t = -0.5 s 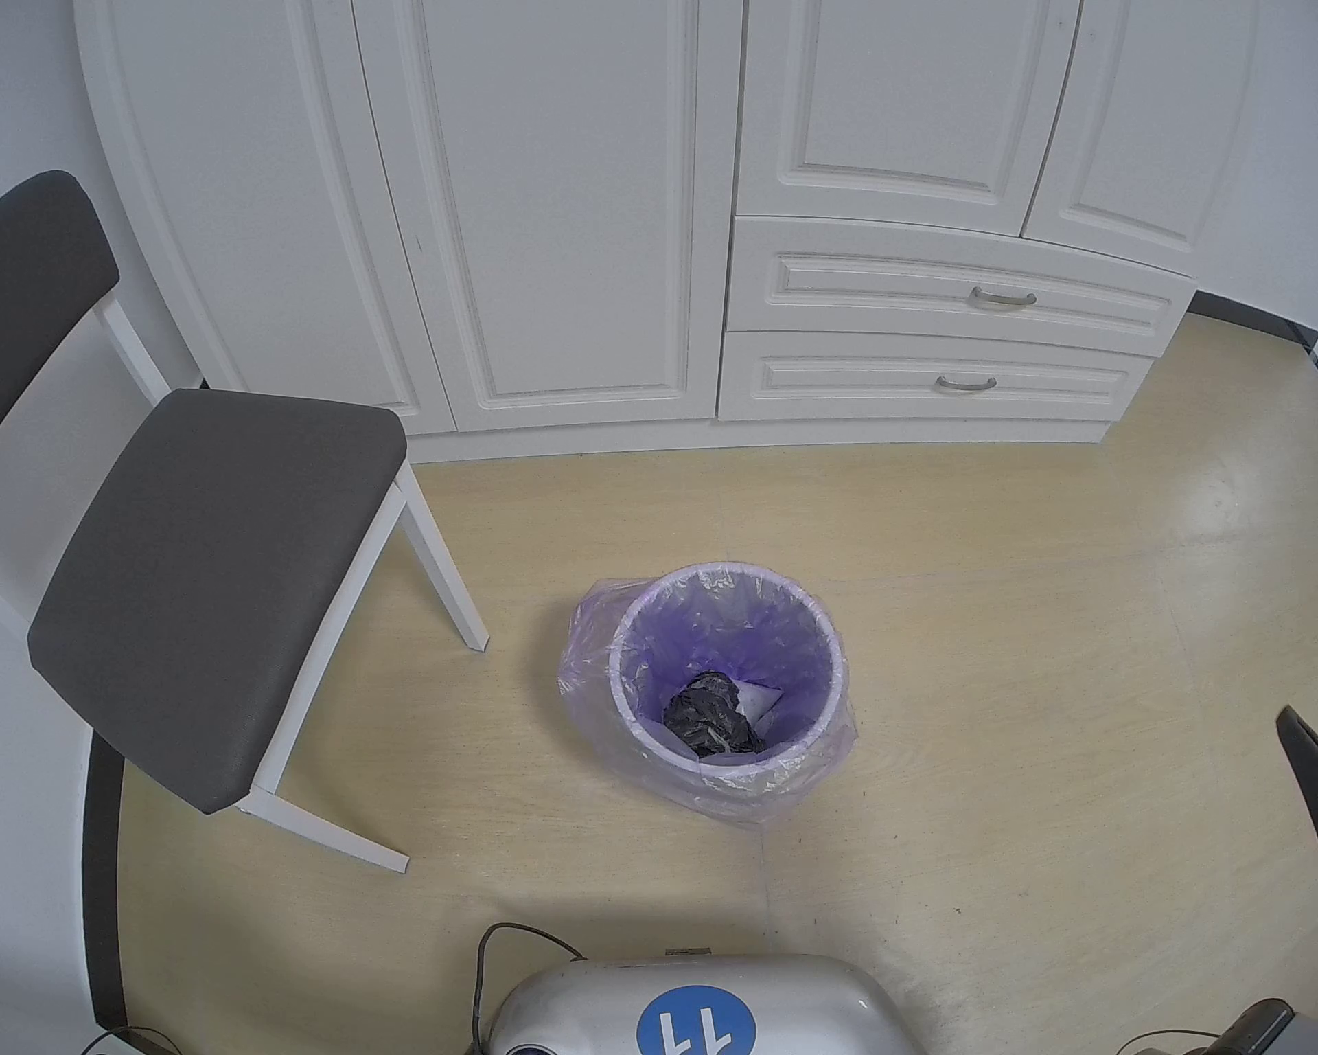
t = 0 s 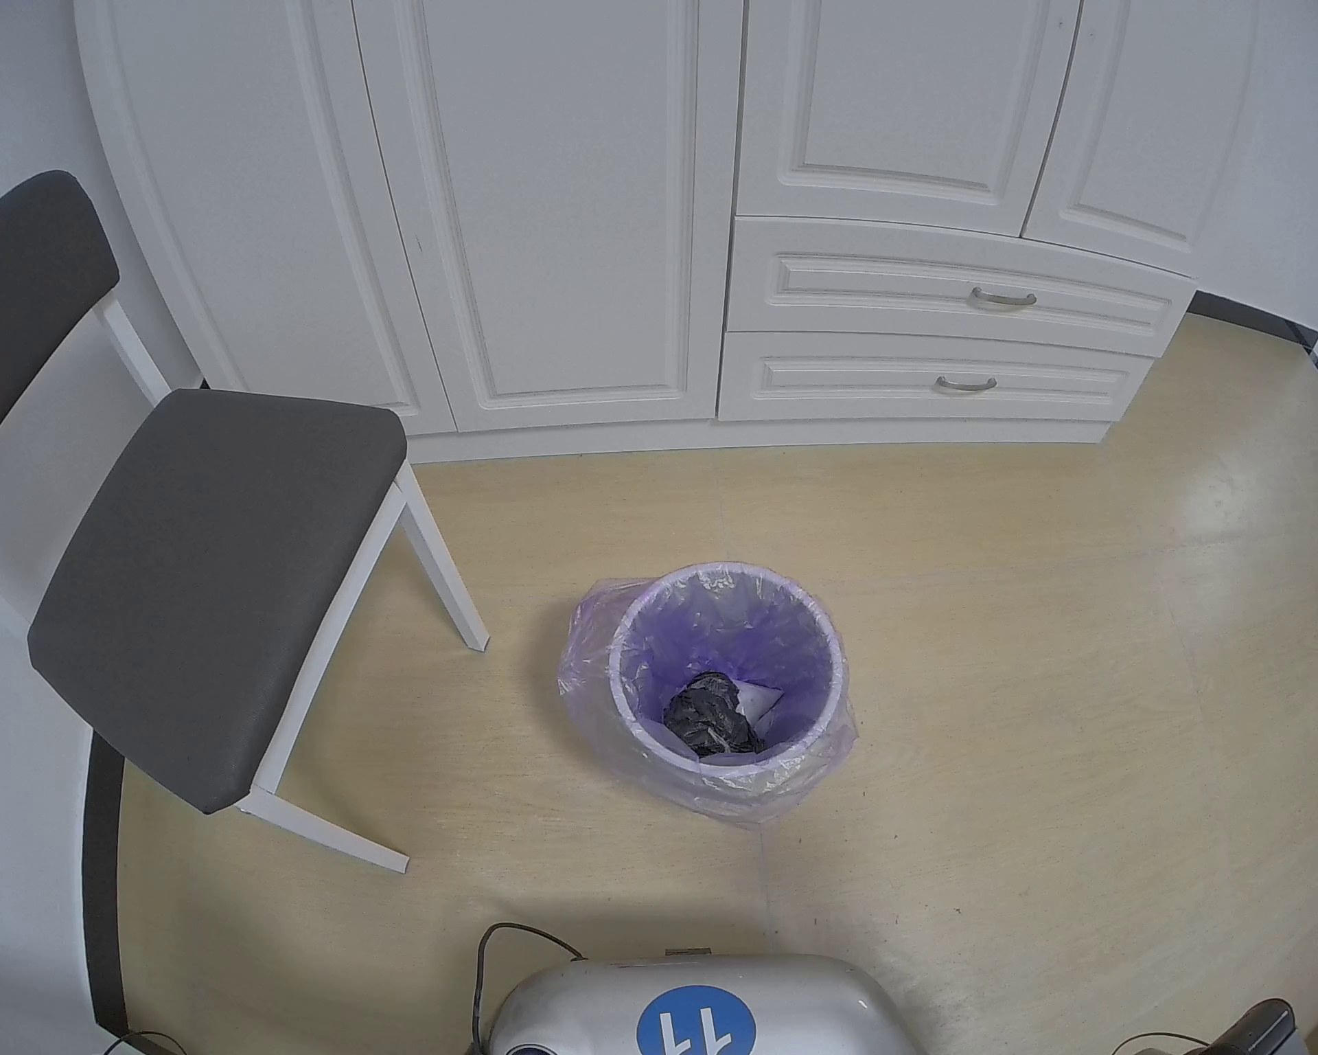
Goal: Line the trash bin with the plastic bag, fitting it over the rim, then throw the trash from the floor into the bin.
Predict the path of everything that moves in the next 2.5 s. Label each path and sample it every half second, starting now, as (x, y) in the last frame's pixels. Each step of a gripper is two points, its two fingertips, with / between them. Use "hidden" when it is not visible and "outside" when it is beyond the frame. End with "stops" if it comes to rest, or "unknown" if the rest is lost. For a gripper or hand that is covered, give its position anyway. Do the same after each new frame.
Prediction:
robot's left gripper: outside outside outside/(8, 826) (3, 862)/(82, 880) (14, 871)/(96, 890) (32, 875)/(118, 906)
robot's right gripper: outside outside outside outside outside (1312, 820)/outside

